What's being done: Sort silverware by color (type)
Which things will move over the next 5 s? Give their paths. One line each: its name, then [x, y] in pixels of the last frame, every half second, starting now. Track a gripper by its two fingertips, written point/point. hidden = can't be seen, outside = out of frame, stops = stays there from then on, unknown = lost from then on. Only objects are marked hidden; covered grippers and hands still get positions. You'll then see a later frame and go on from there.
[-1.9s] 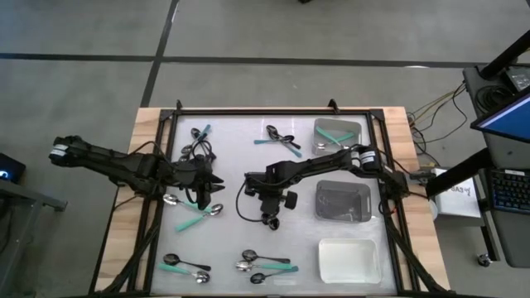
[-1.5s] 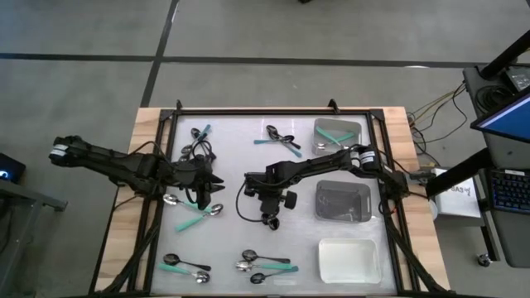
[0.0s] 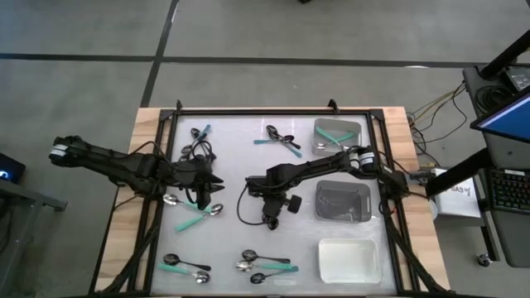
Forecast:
black spoon: [272, 206] [267, 199] [285, 185] [312, 189] [328, 194] [336, 198] [337, 201] [336, 204] stops
robot's right gripper: [272, 205]/[271, 205] [264, 198]/[264, 198] [282, 183]/[282, 183] [311, 193]/[311, 193] [327, 196]/[327, 196] [328, 198]/[328, 196] [304, 208]/[304, 204] [288, 219]/[287, 216] [281, 230]/[281, 228] [275, 247]/[274, 245] [276, 268]/[275, 266]

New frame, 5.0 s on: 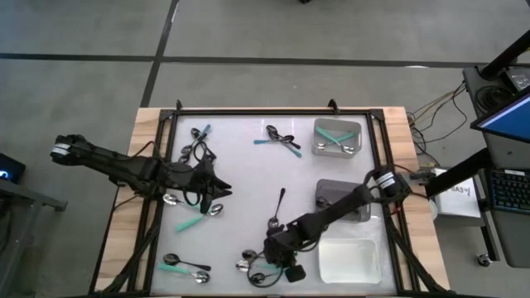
silver spoon with green handle: [264, 266] [263, 266] [261, 266] [260, 264] [260, 265] [259, 267] [260, 267] [260, 267] [259, 267] [259, 264] [264, 246]
robot's right gripper: [276, 268]/[275, 266] [272, 269]/[269, 264] [270, 272]/[267, 265] [267, 265]/[265, 259] [267, 264]/[267, 262] [266, 263]/[266, 263] [269, 267]/[266, 261] [272, 264]/[270, 259] [272, 263]/[270, 260] [266, 266]/[265, 262] [269, 250]/[268, 247]

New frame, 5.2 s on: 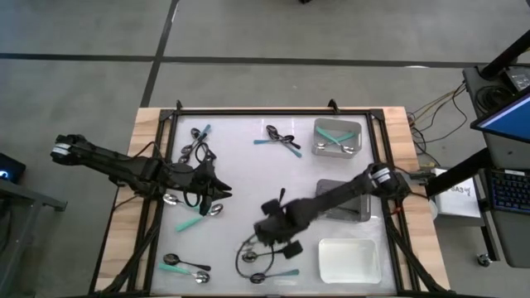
silver spoon with green handle: [266, 238] [281, 186] [314, 136] [335, 130] [337, 137] [338, 142] stops
robot's left gripper: [231, 190]/[232, 194] [232, 182]/[233, 187] [229, 162]/[231, 166] [230, 160]/[232, 164] [231, 162]/[234, 166] [233, 163]/[236, 167] [234, 166]/[236, 170] [236, 177]/[238, 181] [236, 184]/[238, 188] [235, 190]/[237, 195] [234, 197]/[235, 202]
robot's right gripper: [276, 233]/[275, 230] [291, 182]/[290, 179] [324, 134]/[325, 131] [341, 134]/[343, 131] [346, 139]/[349, 136] [332, 154]/[336, 150] [305, 188]/[306, 183] [291, 232]/[290, 226] [287, 251]/[286, 244] [279, 280]/[278, 275] [278, 286]/[277, 281]

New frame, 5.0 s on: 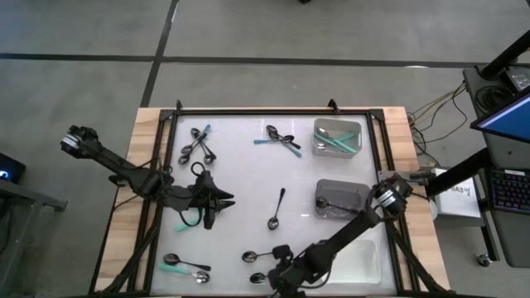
dark spoon with blue handle: [274, 275] [274, 275] [274, 274] [273, 272] [277, 267] [287, 257] [305, 240] [324, 247] [339, 256] [342, 257] [344, 256]
robot's left gripper: [234, 197]/[235, 202] [234, 197]/[235, 202] [234, 197]/[235, 202] [234, 197]/[235, 202] [234, 197]/[235, 202] [235, 196]/[235, 201] [234, 187]/[236, 191] [228, 168]/[231, 172] [227, 167]/[230, 171] [220, 157]/[223, 161] [186, 128]/[191, 131]
robot's right gripper: [278, 286]/[277, 281] [278, 284]/[276, 277] [277, 278]/[275, 270] [277, 273]/[276, 269] [278, 270]/[278, 270] [290, 253]/[290, 253] [308, 242]/[308, 242] [329, 249]/[328, 248] [345, 264]/[345, 264] [350, 261]/[350, 261] [350, 262]/[350, 262]

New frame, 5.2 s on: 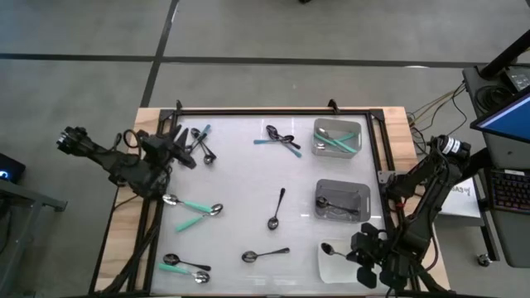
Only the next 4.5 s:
dark spoon with blue handle: [344, 256] [340, 253] [341, 255] [342, 259] [344, 264] [345, 272] stops
robot's left gripper: [182, 125]/[187, 128] [189, 129]/[193, 132] [189, 129]/[194, 132] [192, 131]/[196, 134] [192, 131]/[196, 134] [206, 146]/[209, 150] [220, 173]/[222, 178] [222, 175]/[224, 180] stops
robot's right gripper: [349, 261]/[349, 261] [343, 255]/[343, 255] [345, 260]/[345, 260] [348, 263]/[348, 263] [349, 268]/[349, 261] [338, 259]/[338, 252] [302, 246]/[303, 239] [282, 256]/[281, 249] [269, 260]/[268, 253] [264, 256]/[263, 251]

